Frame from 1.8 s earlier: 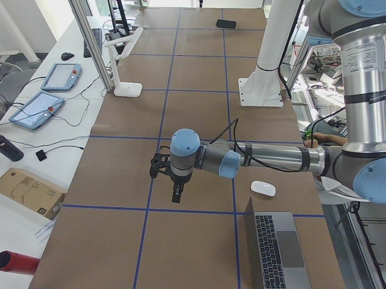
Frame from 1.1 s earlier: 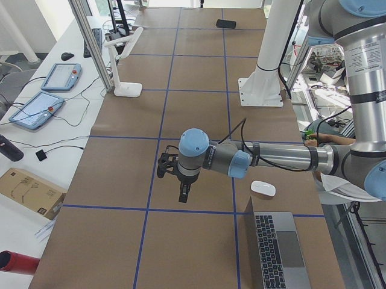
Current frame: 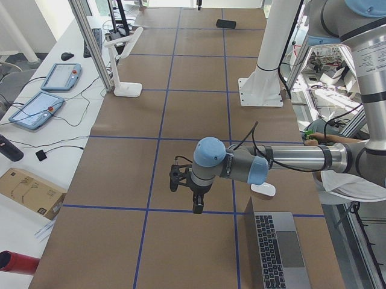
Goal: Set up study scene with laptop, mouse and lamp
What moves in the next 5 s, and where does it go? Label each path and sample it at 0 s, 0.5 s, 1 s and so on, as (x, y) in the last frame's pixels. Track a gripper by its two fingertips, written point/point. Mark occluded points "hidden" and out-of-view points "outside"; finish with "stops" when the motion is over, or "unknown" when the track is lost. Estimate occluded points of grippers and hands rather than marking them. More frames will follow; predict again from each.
grey laptop: (276, 250) (276, 250) (276, 250) (276, 250) (276, 250) (276, 250) (276, 250) (274, 250) (272, 252) (269, 253) (237, 239)
robot's left gripper: (198, 211)/(197, 189) (222, 229)/(212, 206) (236, 233)/(217, 214) (254, 232)/(231, 221) (260, 236)/(236, 228) (263, 243)/(239, 236) (262, 240)/(239, 235) (263, 238)/(243, 234) (262, 240)/(247, 238) (249, 235)/(248, 235) (230, 218)/(229, 218)

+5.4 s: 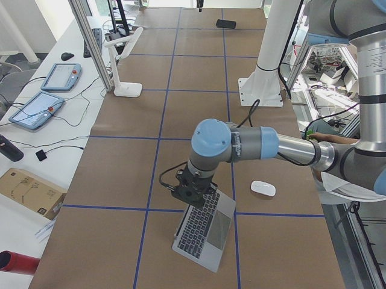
grey laptop: (204, 225) (185, 179) (165, 133) (170, 109) (180, 89) (178, 87) (176, 86) (174, 85) (170, 86) (169, 86) (167, 86)
robot's left gripper: (194, 193)/(193, 192) (156, 141)/(155, 141) (152, 95)/(152, 95) (161, 72)/(160, 72) (168, 59)/(168, 59) (171, 56)/(170, 56) (164, 60)/(164, 60) (159, 65)/(159, 65) (156, 66)/(155, 66) (153, 67)/(152, 67) (157, 65)/(148, 64)

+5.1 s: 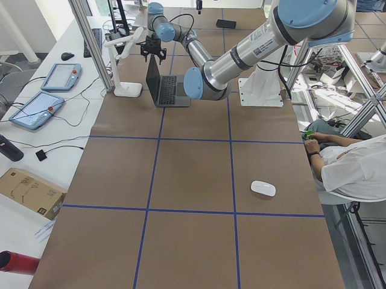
robot's left gripper: (160, 65)/(147, 62) (173, 72)/(158, 67) (185, 94)/(174, 84) (187, 111)/(183, 99) (182, 126)/(184, 111) (180, 129)/(184, 114) (180, 128)/(184, 112) (179, 131)/(182, 114) stops
robot's right gripper: (199, 13)/(198, 9) (199, 13)/(198, 8) (205, 13)/(203, 9) (213, 15)/(209, 11) (218, 17)/(212, 15) (216, 16)/(209, 16) (218, 13)/(211, 15) (218, 15)/(212, 17) (219, 16)/(213, 18) (221, 18)/(215, 21) (221, 19)/(215, 22)

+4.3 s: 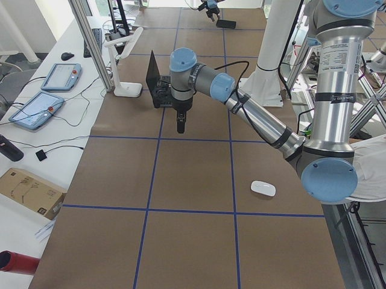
robot's left gripper: (181, 133)/(182, 116) (181, 132)/(182, 115) (181, 132)/(182, 115) (181, 131)/(182, 114) (181, 129)/(182, 112) (182, 128)/(182, 111) (182, 126)/(183, 109) (183, 125)/(183, 108) (184, 122)/(185, 105) (184, 121)/(185, 104) (185, 119)/(186, 102)

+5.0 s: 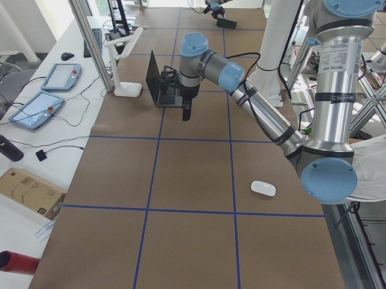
black mouse pad: (227, 23) (227, 23) (227, 23) (225, 23) (223, 23) (219, 20) (211, 14) (204, 16) (196, 25) (191, 32) (188, 41)
robot's left gripper: (185, 119)/(186, 102) (185, 118)/(186, 101) (186, 118)/(186, 100) (186, 117)/(186, 100) (186, 117)/(186, 100) (186, 118)/(186, 100) (185, 120)/(186, 103) (184, 124)/(184, 107) (186, 126)/(185, 109) stops
robot's right gripper: (226, 17)/(221, 20) (226, 17)/(221, 20) (224, 18)/(220, 20) (224, 19)/(221, 21) (221, 20)/(221, 20) (217, 14)/(217, 14) (213, 5)/(213, 5) (204, 7)/(204, 7) (195, 19)/(195, 19) (188, 32)/(188, 32) (183, 45)/(183, 45)

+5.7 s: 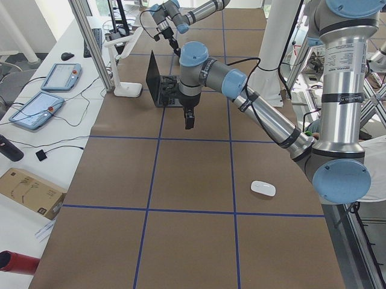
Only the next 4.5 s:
robot's left gripper: (187, 128)/(186, 111) (187, 128)/(186, 110) (187, 127)/(186, 109) (188, 126)/(186, 109) (187, 126)/(185, 109) (188, 131)/(187, 113) (192, 141)/(193, 124) (198, 150)/(201, 134) (208, 163)/(212, 146) (216, 178)/(221, 162)
robot's right gripper: (180, 54)/(180, 54) (178, 56)/(178, 56) (176, 57)/(175, 57) (172, 54)/(169, 54) (165, 48)/(163, 47) (170, 42)/(169, 39) (176, 35)/(176, 30) (184, 24)/(184, 19) stops

